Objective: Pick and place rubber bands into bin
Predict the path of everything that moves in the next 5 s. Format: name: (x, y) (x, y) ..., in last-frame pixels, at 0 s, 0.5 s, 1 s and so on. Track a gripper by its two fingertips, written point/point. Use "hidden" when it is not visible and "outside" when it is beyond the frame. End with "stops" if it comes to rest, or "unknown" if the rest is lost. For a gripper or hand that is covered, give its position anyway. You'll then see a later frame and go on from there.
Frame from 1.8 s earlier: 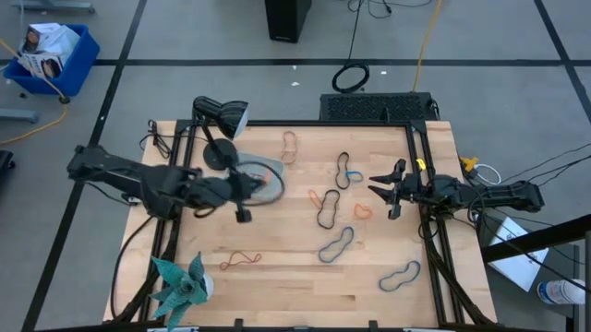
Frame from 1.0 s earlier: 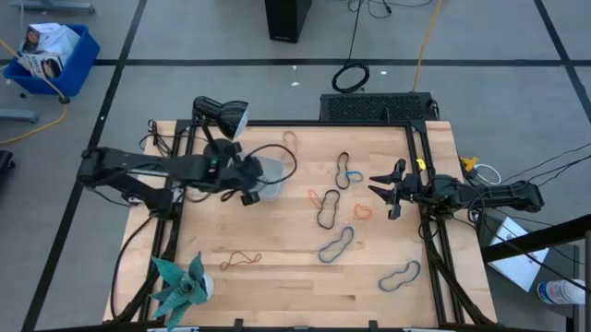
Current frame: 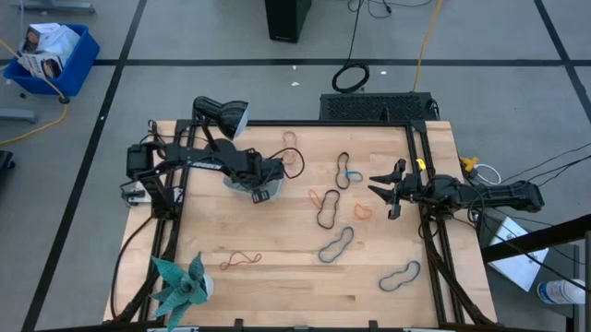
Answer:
robot's left gripper: (258, 175)/(259, 177) (258, 175)/(259, 177) (258, 174)/(259, 178) (258, 171)/(260, 179) (260, 170)/(261, 178) (258, 217)/(254, 226) (257, 251)/(254, 260) (254, 254)/(254, 263) (258, 259)/(258, 268) stops

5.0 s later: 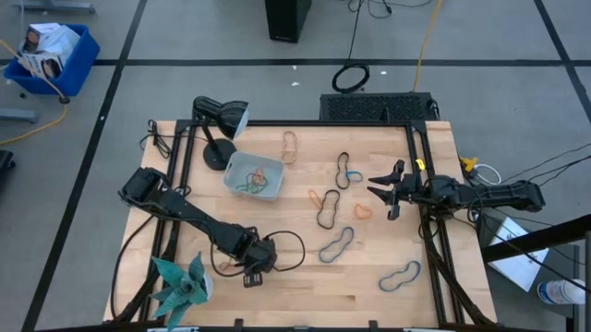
red rubber band: (240, 260) (240, 260) (240, 260) (239, 259) (260, 222) (258, 187) hidden hidden hidden hidden hidden
robot's left gripper: (260, 257)/(260, 266) (258, 255)/(259, 263) (259, 255)/(260, 259) (259, 253)/(259, 254) (267, 218)/(267, 218) (258, 175)/(258, 175) (262, 169)/(262, 169) (264, 177)/(264, 177) stops

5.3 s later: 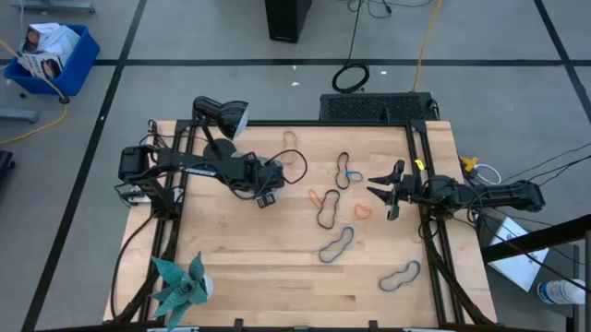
robot's left gripper: (262, 174)/(266, 183) (263, 176)/(267, 185) (266, 163)/(271, 172) (285, 162)/(288, 172) (287, 141)/(292, 151) (292, 136)/(297, 144) (293, 146)/(298, 154) (291, 149)/(297, 156) (290, 150)/(296, 157) stops

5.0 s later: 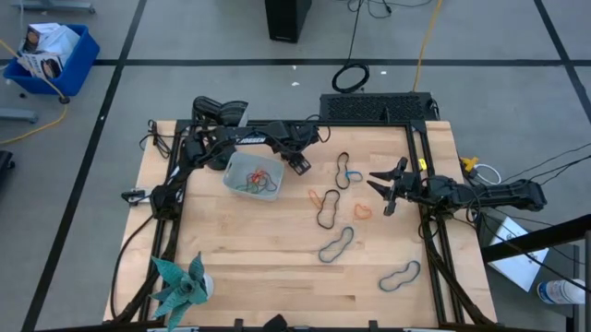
tan rubber band: (289, 148) (289, 148) (290, 144) hidden hidden hidden (263, 173) stops
robot's left gripper: (290, 154)/(294, 160) (291, 158)/(292, 160) (293, 154)/(293, 155) (299, 125)/(299, 126) (267, 139)/(267, 139) (263, 172)/(263, 172) (255, 185)/(256, 185) (257, 183)/(258, 185) (263, 177)/(264, 179) (257, 151)/(258, 155) (236, 155)/(237, 159)

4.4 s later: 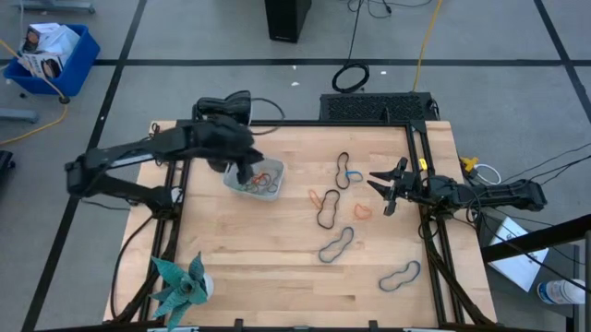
robot's left gripper: (262, 155)/(264, 158) (239, 152)/(239, 155) (233, 168)/(234, 171) (230, 173)/(230, 176) (227, 173)/(227, 176) (227, 174)/(227, 177) (227, 173)/(227, 176) stops
robot's right gripper: (367, 181)/(370, 175) (367, 181)/(370, 175) (367, 181)/(370, 175) (367, 181)/(370, 175) (367, 181)/(370, 175) (367, 181)/(370, 175) (367, 182)/(370, 175) (367, 182)/(370, 175) (369, 165)/(373, 157) (359, 138)/(366, 133) (351, 142)/(358, 139)

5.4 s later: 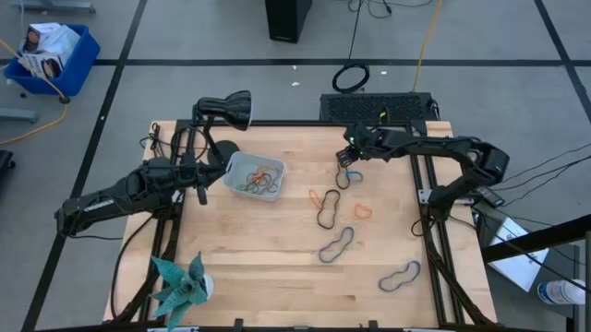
black rubber band: (343, 171) (343, 171) (343, 171) (343, 171) (342, 171) (339, 167) (335, 161) (331, 155) (295, 154) (273, 162) (270, 175)
robot's right gripper: (348, 151)/(354, 148) (343, 158)/(350, 155) (344, 161)/(350, 158) (342, 162)/(348, 158) (345, 160)/(347, 159) (344, 143)/(344, 143) (355, 131)/(355, 131) (329, 138)/(329, 138) (291, 144)/(291, 144) (268, 154)/(268, 154) (264, 164)/(264, 164)

